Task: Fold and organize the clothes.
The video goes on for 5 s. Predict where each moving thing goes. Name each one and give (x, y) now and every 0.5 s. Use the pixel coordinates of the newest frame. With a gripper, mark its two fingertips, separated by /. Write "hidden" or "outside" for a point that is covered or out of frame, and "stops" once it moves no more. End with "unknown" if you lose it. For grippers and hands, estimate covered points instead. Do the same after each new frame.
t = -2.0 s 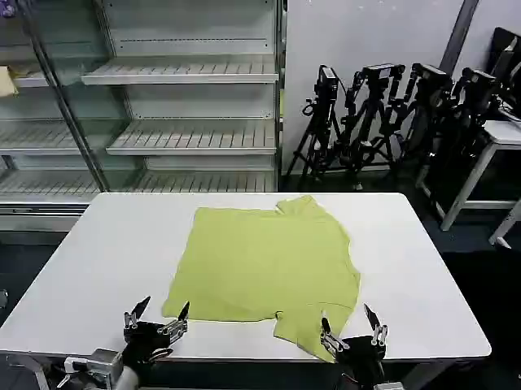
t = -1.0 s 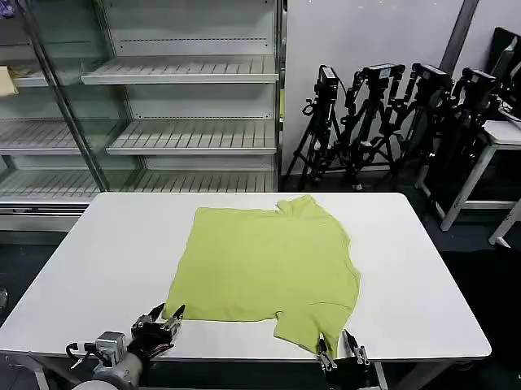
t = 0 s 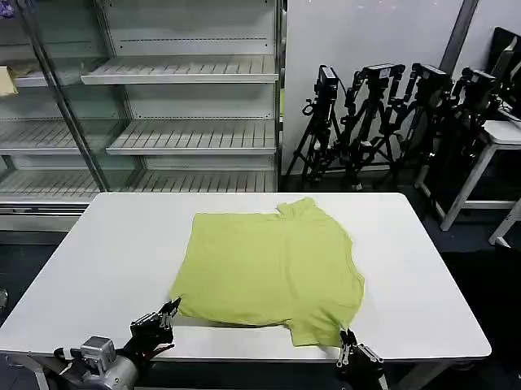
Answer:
lime green T-shirt: (273, 271) (273, 274) (274, 265) (272, 261) (271, 258) stops
robot's left gripper: (177, 296)/(178, 296) (175, 297)/(177, 297) (175, 287)/(177, 287) (175, 277)/(176, 277) (177, 271)/(179, 271) (184, 267)/(186, 267) (177, 263)/(201, 265) (174, 263)/(200, 265) (170, 271)/(198, 273) (185, 280)/(190, 280) (186, 283)/(188, 283)
robot's right gripper: (344, 321)/(344, 321) (353, 303)/(353, 303) (351, 284)/(351, 284) (341, 275)/(341, 275) (336, 262)/(336, 262) (332, 250)/(332, 250) (320, 249)/(341, 244) (318, 252)/(345, 245) (329, 261)/(357, 254) (331, 275)/(359, 269) (341, 280)/(341, 280)

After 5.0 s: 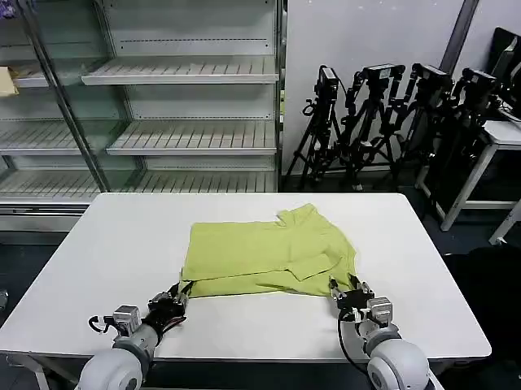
lime green T-shirt: (269, 256) (271, 261) (273, 277) (273, 283) (273, 289) (273, 292) stops
robot's left gripper: (186, 283)/(188, 283) (187, 286)/(188, 286) (185, 302)/(187, 302) (181, 316)/(182, 317) (160, 309)/(190, 315) (144, 283)/(175, 285) (151, 256)/(178, 255) (167, 244)/(193, 244) (186, 246)/(188, 246) (190, 251)/(191, 251) (192, 251)/(192, 251)
robot's right gripper: (341, 280)/(341, 280) (343, 287)/(343, 287) (345, 305)/(345, 305) (336, 318)/(351, 312) (337, 302)/(367, 291) (338, 266)/(367, 258) (325, 236)/(352, 230) (310, 232)/(334, 226) (311, 230)/(315, 229) (312, 231)/(312, 231) (312, 231)/(312, 231)

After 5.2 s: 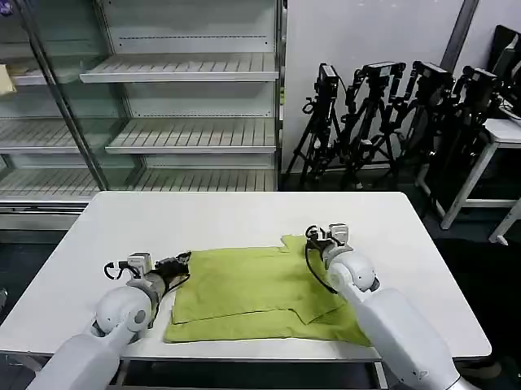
lime green T-shirt: (273, 293) (273, 294) (273, 295) (271, 303) (270, 308) (270, 308) (270, 308) (270, 308) (272, 308) (252, 306) (222, 302)
robot's left gripper: (190, 250)/(191, 250) (184, 244)/(184, 244) (179, 248)/(180, 248) (183, 269)/(184, 269) (182, 284)/(183, 284) (168, 279)/(196, 284) (162, 288)/(192, 288) (181, 299)/(188, 298) (184, 301)/(186, 300) (181, 299)/(183, 299) (135, 285)/(136, 285)
robot's right gripper: (312, 229)/(312, 229) (320, 223)/(320, 223) (331, 232)/(331, 232) (336, 256)/(336, 256) (337, 270)/(337, 270) (328, 273)/(356, 267) (336, 277)/(365, 271) (340, 282)/(370, 276) (342, 281)/(373, 275) (347, 280)/(378, 275) (350, 274)/(381, 269)

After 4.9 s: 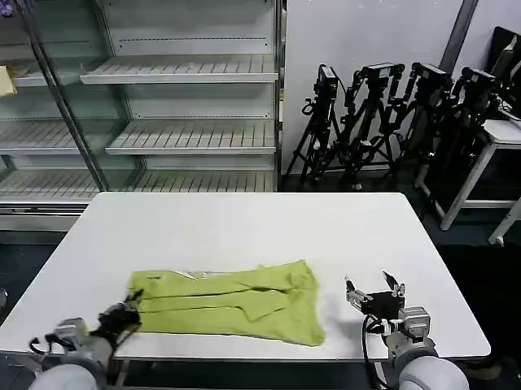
lime green T-shirt: (231, 303) (187, 297) (204, 297) (216, 296) (222, 297) (224, 298) (225, 299) (225, 299) (225, 299) (229, 298) (229, 298)
robot's left gripper: (148, 290)/(149, 290) (97, 267)/(98, 266) (137, 257)/(138, 256) (185, 254)/(185, 253) (227, 263)/(228, 263) (237, 276)/(257, 268) (226, 269)/(248, 262) (182, 278)/(205, 271) (180, 286)/(201, 277) (196, 277)/(204, 272) (201, 273)/(203, 272)
robot's right gripper: (349, 275)/(380, 270) (351, 275)/(382, 270) (354, 279)/(385, 275) (356, 282)/(388, 278) (356, 282)/(386, 278) (356, 281)/(387, 277) (352, 278)/(382, 274) (346, 277)/(376, 272) (351, 278)/(382, 273) (358, 279)/(390, 275) (359, 280)/(391, 275)

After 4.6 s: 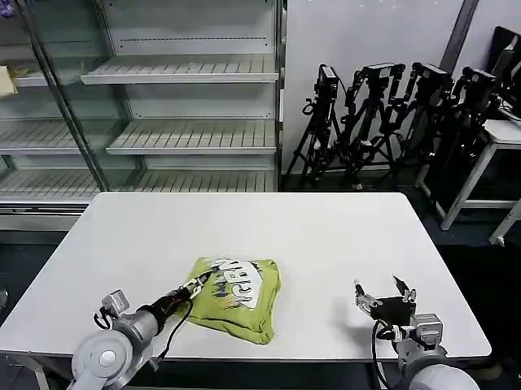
lime green T-shirt: (230, 298) (229, 297) (228, 297) (155, 287) (84, 253) (146, 273) (194, 276) (210, 275) stops
robot's left gripper: (198, 275)/(203, 273) (202, 273)/(204, 271) (198, 271)/(200, 270) (138, 261)/(140, 260) (73, 218)/(74, 218) (171, 264)/(173, 264) (226, 262)/(252, 266) (253, 253)/(277, 256) (195, 238)/(223, 240) (121, 244)/(155, 244) (100, 248)/(138, 248)
robot's right gripper: (359, 279)/(390, 275) (359, 279)/(391, 275) (362, 276)/(394, 272) (353, 271)/(384, 267) (346, 267)/(376, 263) (354, 274)/(385, 271) (361, 281)/(393, 278) (360, 276)/(392, 272) (346, 259)/(378, 254) (315, 255)/(346, 247) (250, 255)/(277, 243)

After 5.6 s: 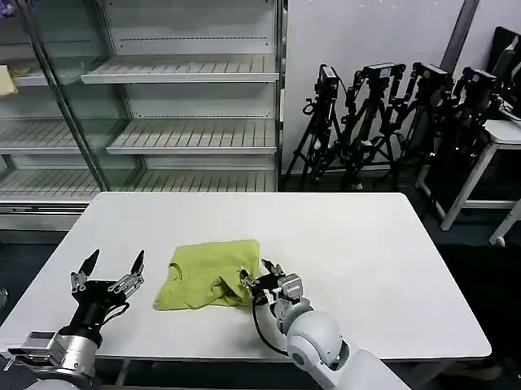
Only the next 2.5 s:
robot's left gripper: (100, 249)/(138, 249) (105, 250)/(143, 250) (109, 249)/(147, 249) (107, 247)/(144, 248) (108, 242)/(145, 243) (113, 243)/(150, 244)
robot's right gripper: (241, 266)/(262, 257) (253, 276)/(255, 276) (245, 285)/(270, 275) (260, 260)/(288, 250) (299, 242)/(332, 233) (324, 254)/(359, 248)

